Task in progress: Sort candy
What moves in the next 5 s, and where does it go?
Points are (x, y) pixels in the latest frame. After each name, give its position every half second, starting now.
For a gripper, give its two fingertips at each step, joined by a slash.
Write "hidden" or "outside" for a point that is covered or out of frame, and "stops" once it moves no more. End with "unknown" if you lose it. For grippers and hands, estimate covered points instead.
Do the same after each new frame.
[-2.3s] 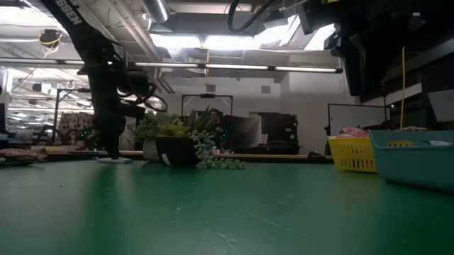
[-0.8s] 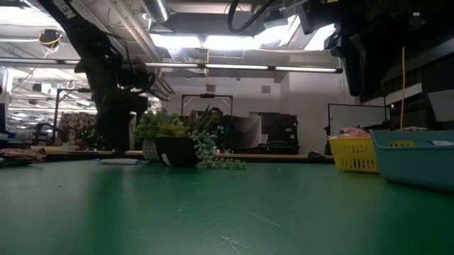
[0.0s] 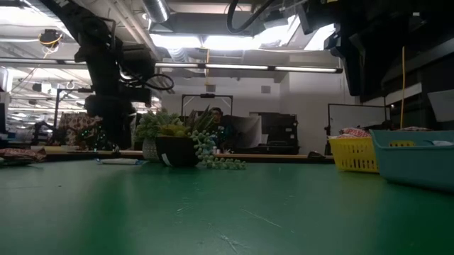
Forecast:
white and blue Hershey's bar: (118, 161) (118, 161) (118, 161) (121, 161) (113, 154) (112, 137) (133, 81) (155, 27) (153, 27) (151, 28) (170, 40)
robot's left gripper: (129, 147)/(125, 149) (121, 160)/(115, 164) (120, 162)/(116, 165) (121, 163)/(120, 164) (117, 162)/(117, 157) (95, 153)/(93, 143) (141, 78)/(135, 59) (158, 29)/(148, 7) (155, 11)/outside (162, 21)/outside (167, 51)/(159, 32)
robot's right gripper: (367, 93)/(356, 93) (367, 93)/(356, 93) (367, 93)/(356, 93) (374, 92)/(362, 94) (335, 81)/(326, 87) (232, 7)/(230, 25) outside/(187, 5) outside outside outside (183, 4)/(183, 6)

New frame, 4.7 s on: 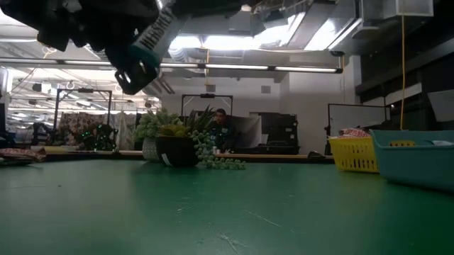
white and blue Hershey's bar: (157, 34) (179, 44) (399, 79) (432, 94) (439, 126) (434, 143) stops
robot's left gripper: (164, 46)/(156, 26) (167, 54)/(160, 36) (170, 57)/(164, 39) (177, 61)/(170, 47) (167, 94)/(155, 72) (92, 104)/(77, 87) outside outside outside outside outside
robot's right gripper: outside (195, 8)/(193, 12) (389, 46)/(383, 51) outside outside outside/(449, 66) outside/(440, 61) stops

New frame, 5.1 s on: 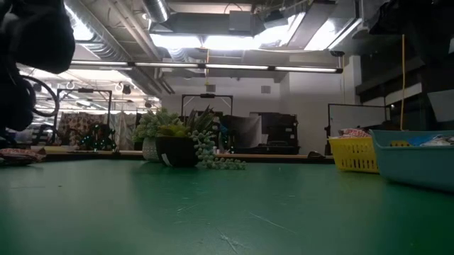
white and blue Hershey's bar: (4, 162) (4, 162) (4, 162) (5, 162) (9, 162) (13, 163) (14, 163) (13, 164) (16, 163) (25, 164) (135, 62)
robot's left gripper: outside outside outside outside outside outside/(3, 164) outside outside outside/(5, 170) (12, 170)/(25, 168) (138, 83)/(145, 66)
robot's right gripper: outside/(441, 62) outside/(430, 64) outside/(430, 64) outside/(429, 64) outside/(429, 64) outside/(429, 64) outside/(429, 64) outside/(429, 64) outside/(429, 64) outside/(417, 59) outside

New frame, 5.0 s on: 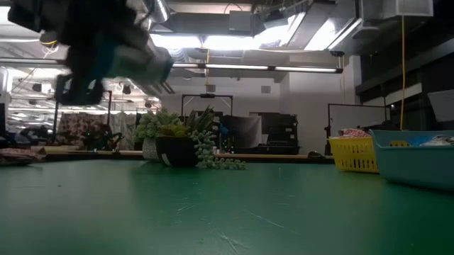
white and blue Hershey's bar: (135, 62) (160, 21) (160, 21) (160, 22) (160, 27) (159, 46) (301, 56) (443, 79) hidden (443, 136) (443, 136)
robot's left gripper: (138, 83)/(145, 66) (171, 34)/(174, 14) (172, 33)/(174, 12) (170, 35)/(172, 14) (169, 38)/(171, 18) (159, 67)/(163, 36) (170, 79)/(170, 47) (181, 84)/(179, 61) (158, 101)/(152, 89) (79, 117)/(76, 119) (49, 135)/(46, 139)
robot's right gripper: outside outside (189, 9)/(176, 16) (183, 20)/(176, 22) (180, 22)/(180, 22) (187, 29)/(186, 29) (304, 38)/(301, 39) outside outside outside outside

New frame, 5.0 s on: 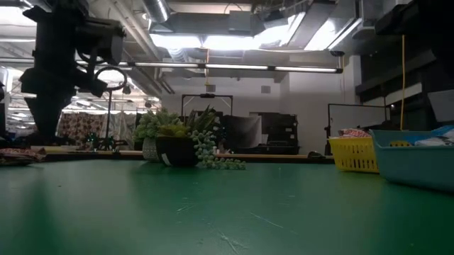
red patterned candy packet: (20, 155) (20, 155) (20, 155) (26, 155) (33, 155) (64, 148) (137, 109) (194, 33) (207, 14) (211, 11) (216, 17)
robot's left gripper: (49, 135)/(46, 139) (38, 137)/(30, 140) (28, 148)/(16, 153) (10, 158)/outside (18, 160)/(14, 162) (63, 153)/(61, 152) (137, 125)/(135, 118) (209, 44)/(205, 30) outside outside outside

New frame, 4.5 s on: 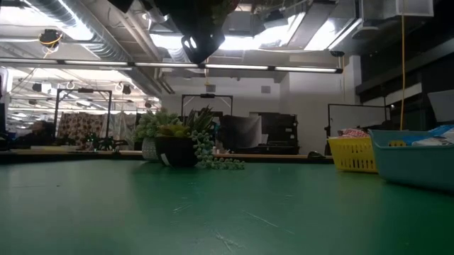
red patterned candy packet: (211, 11) (216, 17) (221, 24) (243, 39) (322, 80) (370, 95) (395, 119) (401, 124) (405, 125) hidden hidden
robot's left gripper: outside outside (237, 13)/outside (246, 30)/outside (246, 36)/outside (244, 38)/outside (245, 40)/(240, 0) (245, 40)/(240, 0) (243, 19)/outside outside outside
robot's right gripper: outside outside outside (258, 11)/(247, 11) (333, 65)/(324, 64) (377, 78)/(370, 76) (402, 105)/(394, 103) (408, 107)/(394, 104) (409, 90)/(391, 87) (377, 20)/(363, 27) outside

